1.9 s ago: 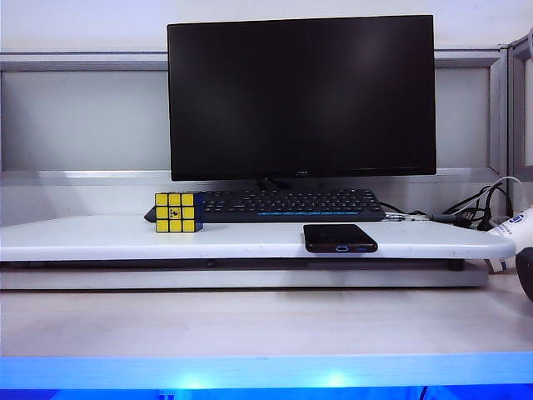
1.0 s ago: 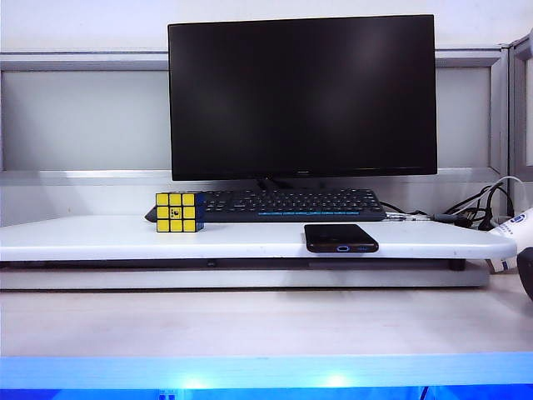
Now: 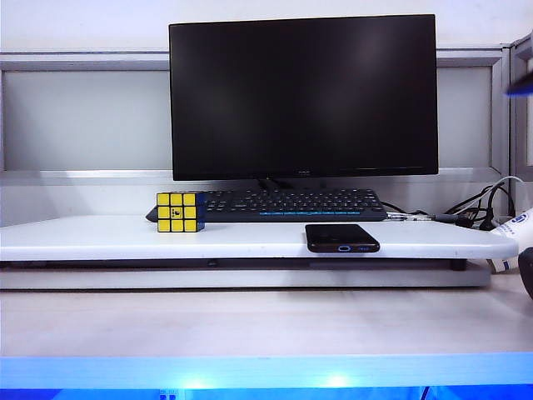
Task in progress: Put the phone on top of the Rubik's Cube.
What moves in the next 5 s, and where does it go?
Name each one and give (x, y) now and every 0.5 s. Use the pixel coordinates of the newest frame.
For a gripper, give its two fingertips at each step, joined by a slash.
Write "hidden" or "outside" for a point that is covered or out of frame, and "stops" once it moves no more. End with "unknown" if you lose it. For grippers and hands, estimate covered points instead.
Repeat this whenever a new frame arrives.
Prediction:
black smartphone: (341, 238) (341, 238) (341, 238) (341, 238) (341, 238) (337, 235) (335, 225) (315, 194) (278, 144) (253, 127) (223, 142)
robot's right gripper: (516, 79)/outside (413, 118)/(441, 182) (376, 198)/(403, 262) (361, 190)/(383, 248) (333, 213)/(355, 269) (338, 233)/(347, 257) (339, 232)/(341, 238) (333, 208)/(335, 214) (261, 136)/(262, 141) (248, 123)/(250, 127) (215, 139)/(217, 143)

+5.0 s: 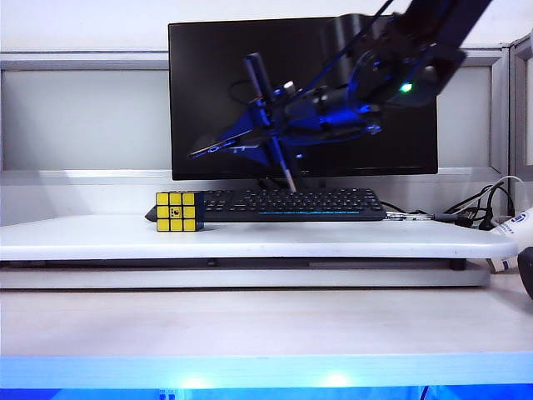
black smartphone: (220, 143) (193, 174) (182, 170) (181, 181) (181, 181) (180, 181) (180, 187) stops
robot's right gripper: (212, 140)/(214, 144) (185, 168)/(187, 173) (178, 166)/(179, 170) (175, 179)/(176, 183) (174, 178)/(176, 184) (170, 169)/(175, 184) (161, 164)/(172, 198) (160, 165)/(178, 218) (198, 165)/(214, 215) (247, 152)/(260, 191) (265, 145)/(287, 171)

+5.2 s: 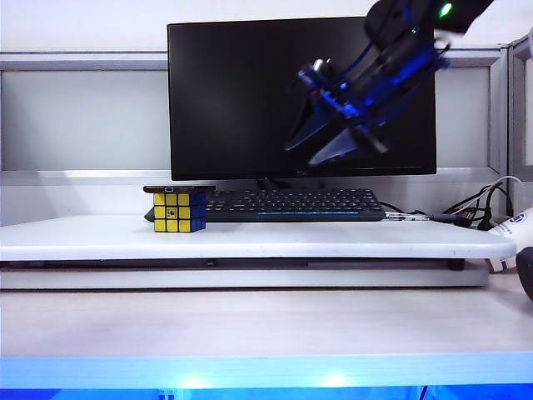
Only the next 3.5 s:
robot's right gripper: (284, 145)/(305, 162) (338, 147)/(350, 153) (413, 136)/(413, 136) (506, 88)/(507, 88) outside outside outside outside

